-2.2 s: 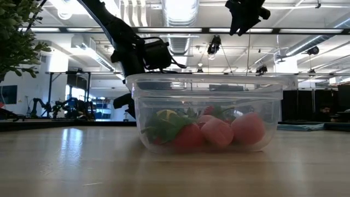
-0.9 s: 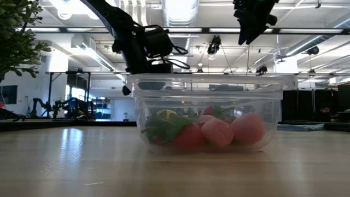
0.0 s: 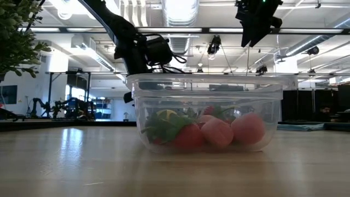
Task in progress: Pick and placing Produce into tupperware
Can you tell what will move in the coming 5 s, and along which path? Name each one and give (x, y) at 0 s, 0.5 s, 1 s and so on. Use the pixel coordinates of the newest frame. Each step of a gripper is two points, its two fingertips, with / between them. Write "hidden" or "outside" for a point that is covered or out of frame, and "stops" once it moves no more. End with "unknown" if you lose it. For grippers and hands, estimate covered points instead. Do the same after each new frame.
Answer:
robot's left gripper: (159, 120)/(155, 123) (161, 123)/(158, 126) (159, 127)/(155, 130) (165, 113)/(162, 116) (162, 116)/(159, 119) (167, 113)/(165, 117) (169, 114)/(168, 117) (165, 119)/(165, 121) (163, 123)/(163, 127) (162, 126)/(162, 129) (167, 119)/(167, 122)

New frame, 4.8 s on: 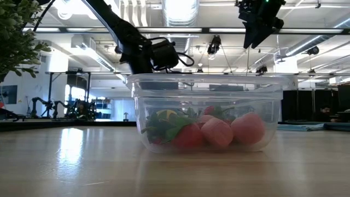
yellow banana bunch: hidden hidden (182, 49) (183, 96) (183, 107) stops
robot's left gripper: (163, 125)/(162, 128) (179, 97)/(180, 98) (184, 54)/(183, 41) (182, 67)/(187, 47) (174, 51)/(178, 25) (134, 15)/outside (104, 11)/outside (83, 22)/(78, 1) (88, 28)/(84, 10) (94, 39)/(87, 20) (93, 29)/(84, 10)
robot's right gripper: (245, 48)/(252, 48) (246, 49)/(253, 48) (254, 51)/(259, 51) (254, 50)/(259, 50) (253, 49)/(259, 49) (261, 11)/(262, 19) outside/(285, 8) outside/(298, 12) outside/(283, 9) outside/(279, 17) outside

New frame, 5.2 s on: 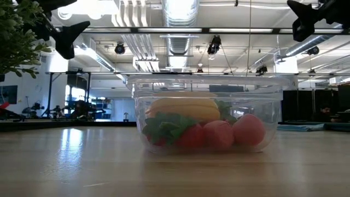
robot's left gripper: (92, 27)/(82, 7) (95, 48)/(89, 30) (95, 54)/(89, 35) (95, 54)/(89, 36) (95, 59)/(90, 41) stops
robot's right gripper: outside/(288, 2) (297, 4)/(282, 22) (290, 15)/(276, 33) outside/(289, 19) (303, 14)/(284, 35) (303, 27)/(285, 46) (288, 47)/(276, 60) stops

